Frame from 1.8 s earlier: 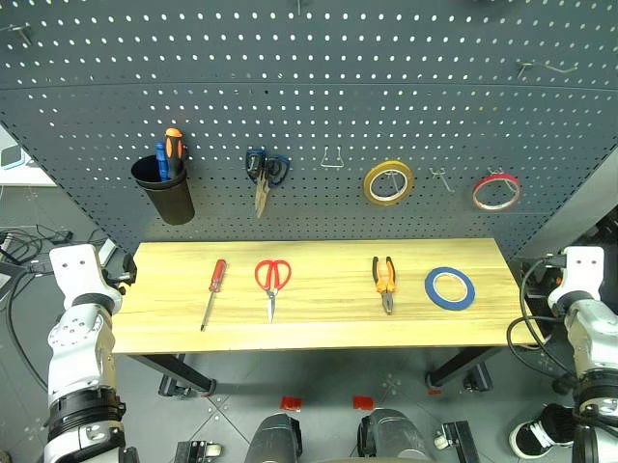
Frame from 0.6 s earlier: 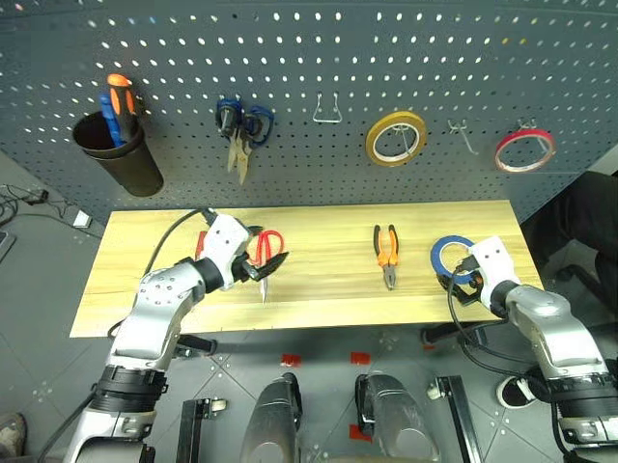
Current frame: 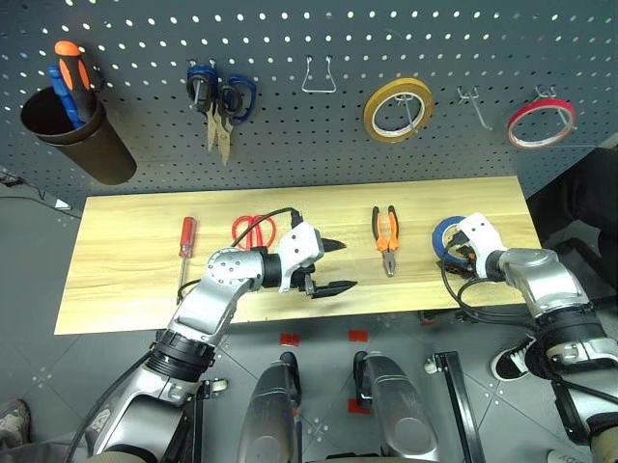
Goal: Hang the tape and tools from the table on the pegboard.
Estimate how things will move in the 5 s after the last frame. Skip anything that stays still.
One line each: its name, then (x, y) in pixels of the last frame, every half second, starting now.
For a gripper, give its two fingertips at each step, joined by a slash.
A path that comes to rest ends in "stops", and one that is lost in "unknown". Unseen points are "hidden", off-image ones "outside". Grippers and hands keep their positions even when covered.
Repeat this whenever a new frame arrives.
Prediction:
blue tape roll: (456, 241) (474, 227) (483, 157) (471, 127) (468, 127) (461, 125) (458, 122) (459, 122) (461, 123) stops
orange and black pliers: (386, 239) (386, 239) (386, 239) (386, 239) (386, 239) (383, 237) (381, 231) (360, 155) (326, 35) (316, 22) (313, 34)
left gripper: (347, 246)/(357, 283) (338, 198)/(361, 232) (347, 163)/(374, 199) (326, 170)/(354, 203) (289, 201)/(309, 234) (272, 215)/(289, 248) (263, 207)/(285, 237) (246, 179)/(278, 205) (227, 141)/(269, 162) (236, 138)/(280, 160) (241, 148)/(283, 168)
right gripper: (437, 262)/(459, 248) (449, 254)/(461, 245) (444, 187)/(458, 177) (428, 182)/(455, 165) (385, 222)/(420, 214) (368, 239)/(396, 238) (372, 234)/(390, 233) (353, 165)/(368, 163) (320, 54)/(334, 51) (306, 44)/(322, 40) (304, 55)/(321, 52)

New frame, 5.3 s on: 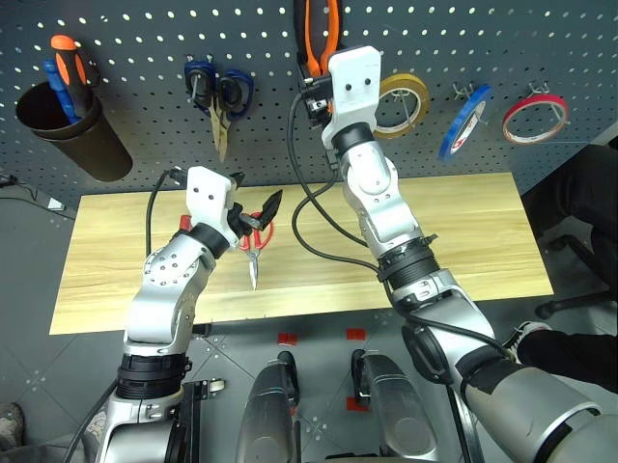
orange and black pliers: (319, 48) (318, 56) (316, 58) (315, 59) (314, 59) (312, 60) (316, 60) stops
red-handled scissors: (252, 245) (252, 245) (252, 245) (252, 240) (253, 231) (254, 223) (233, 191) (211, 153) (212, 142) (216, 135) (215, 127)
left gripper: (244, 173)/(282, 189) (240, 213)/(273, 222) (236, 255)/(263, 256) (240, 261)/(261, 260) (242, 252)/(256, 252) (243, 244)/(251, 245) (219, 215)/(227, 216) (198, 180)/(207, 182) (201, 166)/(211, 168) (182, 214)/(211, 215) (162, 244)/(201, 245)
right gripper: (307, 69)/(326, 67) (302, 118)/(339, 108) (309, 208)/(342, 186) (313, 225)/(346, 199) (318, 219)/(353, 189) (323, 213)/(361, 179) (320, 207)/(359, 160) (321, 202)/(361, 150) (317, 187)/(358, 135) (301, 202)/(346, 158) (277, 239)/(317, 198)

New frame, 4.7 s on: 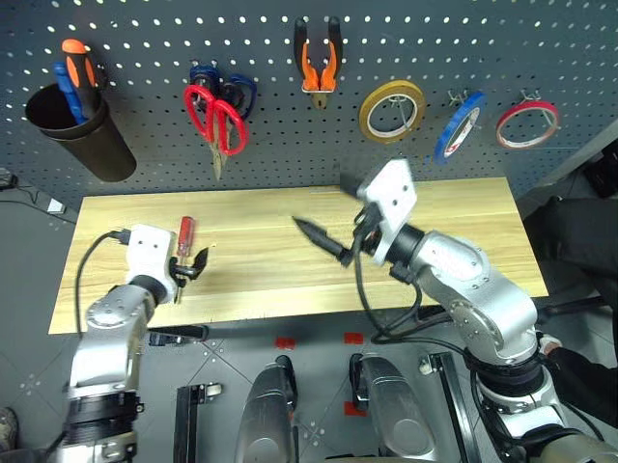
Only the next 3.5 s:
blue tape roll: (460, 127) (462, 125) (463, 121) (463, 120) (460, 128) (454, 139) (454, 142) (453, 147)
orange and black pliers: (319, 64) (319, 60) (316, 55) (316, 54) (320, 63) (323, 76) (327, 80) (331, 86)
red-handled scissors: (216, 130) (215, 125) (210, 121) (208, 121) (216, 125) (224, 130) (229, 130) (236, 133)
red-handled screwdriver: (182, 258) (181, 256) (178, 256) (171, 257) (125, 151) (52, 28) (71, 46) (114, 105)
left gripper: (164, 247)/(208, 248) (161, 243)/(197, 243) (167, 239)/(188, 239) (171, 237)/(185, 240) (114, 122)/(139, 127) (31, 3)/(59, 5) (53, 25)/(81, 31) (24, 6)/(112, 23)
right gripper: (293, 217)/(340, 178) (267, 254)/(301, 212) (264, 265)/(293, 222) (274, 246)/(304, 199) (276, 224)/(307, 171) (274, 209)/(305, 154) (259, 200)/(290, 142) (261, 203)/(291, 145)

